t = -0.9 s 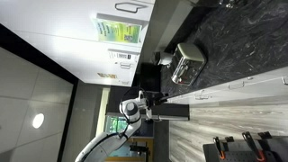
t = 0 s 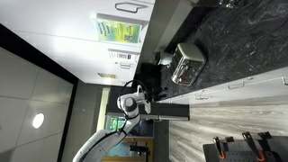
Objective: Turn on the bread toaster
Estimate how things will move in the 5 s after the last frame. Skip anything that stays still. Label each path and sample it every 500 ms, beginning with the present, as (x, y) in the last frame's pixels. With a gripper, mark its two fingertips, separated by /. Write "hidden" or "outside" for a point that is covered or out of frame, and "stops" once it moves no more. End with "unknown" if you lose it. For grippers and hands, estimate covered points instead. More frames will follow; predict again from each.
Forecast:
gripper: (167, 89)/(166, 95) (165, 81)/(164, 91) (168, 80)/(166, 90) (167, 79)/(166, 87) (170, 77)/(170, 79) (172, 76)/(172, 76) (174, 78)/(174, 79) (178, 78)/(178, 78) (180, 78)/(180, 78) (183, 78)/(183, 78) (185, 79)/(185, 79)

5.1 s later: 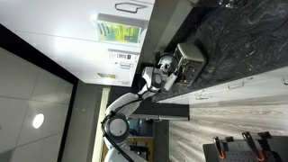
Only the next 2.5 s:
gripper: (185, 79)/(185, 79) (185, 79)/(185, 79) (186, 79)/(186, 79) (186, 79)/(186, 79) (183, 82)/(183, 82) (176, 88)/(176, 88)

